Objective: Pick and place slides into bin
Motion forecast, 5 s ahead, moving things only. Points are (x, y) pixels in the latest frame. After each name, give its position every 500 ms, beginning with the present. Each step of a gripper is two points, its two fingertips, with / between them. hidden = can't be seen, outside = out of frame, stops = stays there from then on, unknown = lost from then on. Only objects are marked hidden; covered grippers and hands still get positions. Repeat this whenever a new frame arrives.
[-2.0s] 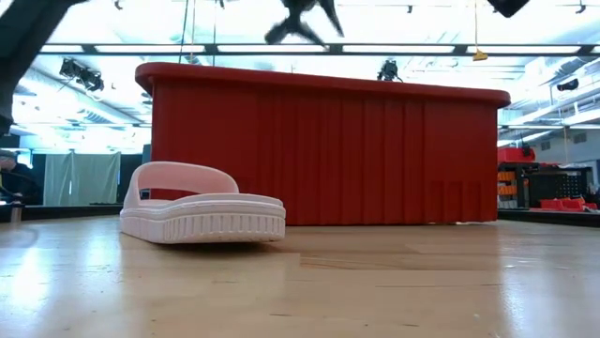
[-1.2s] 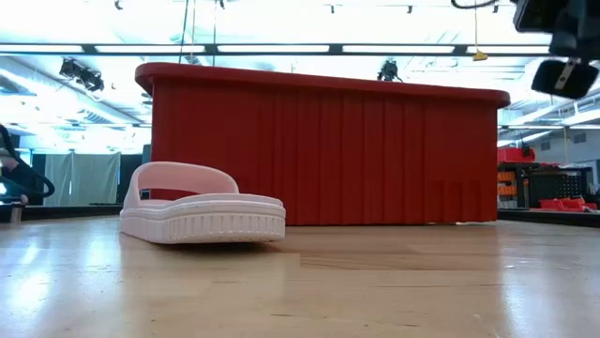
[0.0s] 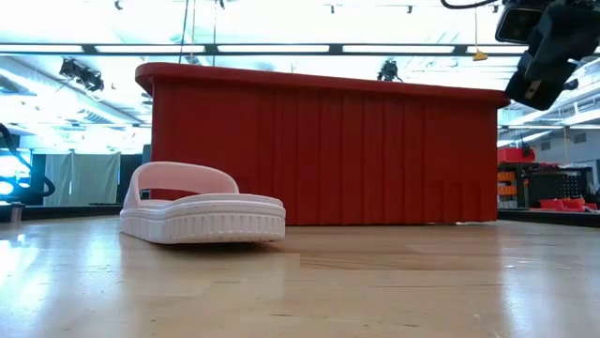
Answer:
black slide sandal: hidden hidden hidden hidden (173, 183) (205, 117) (272, 22) hidden hidden hidden hidden
robot's left gripper: outside outside outside outside (251, 107)/(254, 105) outside outside (302, 64)/(302, 64) (271, 140)/(271, 140) (263, 170)/(264, 169) (263, 169)/(273, 160)
robot's right gripper: (538, 62)/(530, 77) (538, 63)/(530, 77) (538, 62)/(530, 77) (538, 63)/(530, 77) (538, 63)/(530, 77) (539, 63)/(531, 78) (538, 66)/(529, 80) (541, 68)/(533, 82) (535, 77)/(527, 89) (528, 81)/(521, 93) (526, 82)/(521, 94)

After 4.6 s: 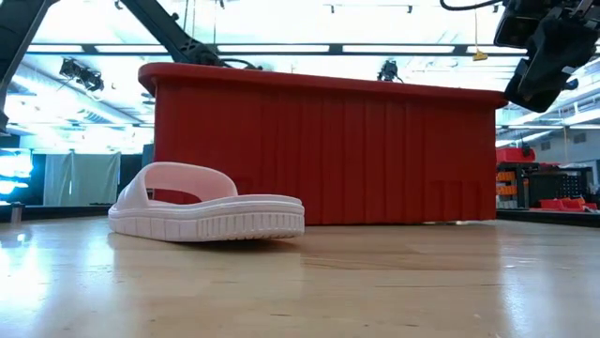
pink slide sandal: hidden hidden hidden hidden hidden hidden hidden hidden hidden (515, 2) (368, 22)
robot's left gripper: (258, 174)/(260, 173) (269, 162)/(280, 152) (338, 36)/(345, 23) outside outside outside outside outside outside outside outside
robot's right gripper: (527, 81)/(521, 93) (526, 81)/(521, 94) outside outside outside outside outside outside outside outside outside

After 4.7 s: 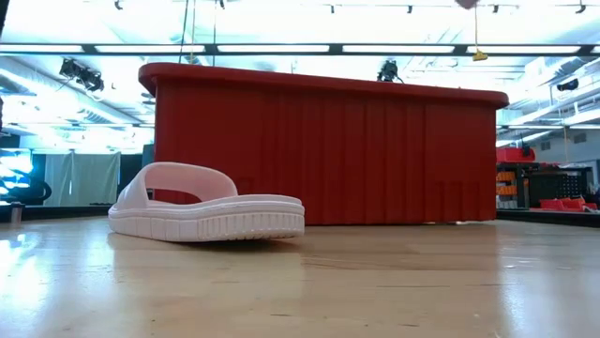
pink slide sandal: (205, 205) (205, 205) (205, 205) (205, 205) (205, 205) (205, 205) (205, 205) (205, 205) (180, 205) (305, 58) (341, 10)
pink slide sandal: (467, 1) (302, 37) hidden hidden hidden hidden hidden hidden hidden hidden hidden
robot's left gripper: outside outside outside outside outside outside (239, 84)/(275, 68) (188, 157)/(213, 154) (156, 170)/(167, 173) (281, 8)/(282, 8) outside
robot's right gripper: outside outside (265, 124)/(265, 125) (253, 124)/(259, 136) (291, 9)/(293, 29) outside outside outside outside outside outside

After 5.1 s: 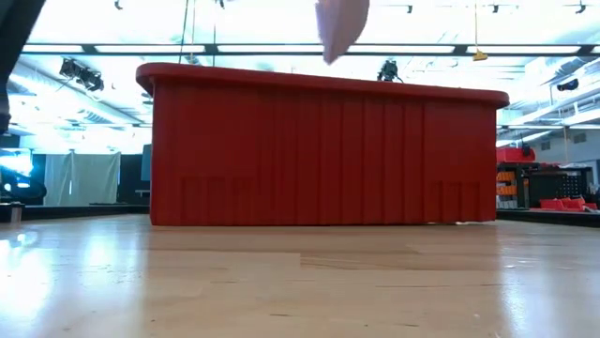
robot's left gripper: outside (373, 111)/(373, 111) (390, 132)/(390, 132) (389, 137)/(389, 136) (375, 142)/(387, 132) (350, 155)/(362, 149) (413, 98)/(413, 97) (421, 81)/(421, 80) outside outside outside
robot's right gripper: outside outside outside outside outside outside outside outside (458, 45)/(460, 47) (448, 110)/(448, 110) (441, 145)/(441, 145)

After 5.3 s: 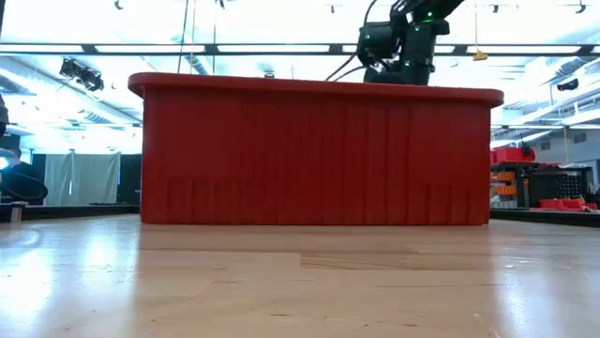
robot's right gripper: (406, 146)/(406, 146) (410, 101)/(410, 101) (441, 137)/(441, 137) (428, 156)/(428, 156) (436, 128)/(436, 128) (433, 146)/(433, 146) (435, 51)/(435, 51) outside outside outside outside

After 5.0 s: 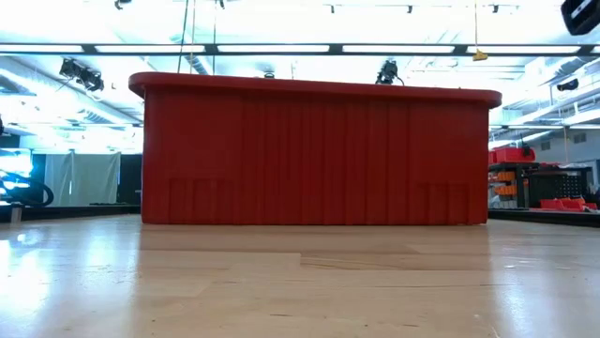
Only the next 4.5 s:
robot's right gripper: outside outside outside (495, 5)/(494, 8) (492, 19)/(490, 21) (491, 25)/(489, 27) (492, 19)/(490, 21) stops

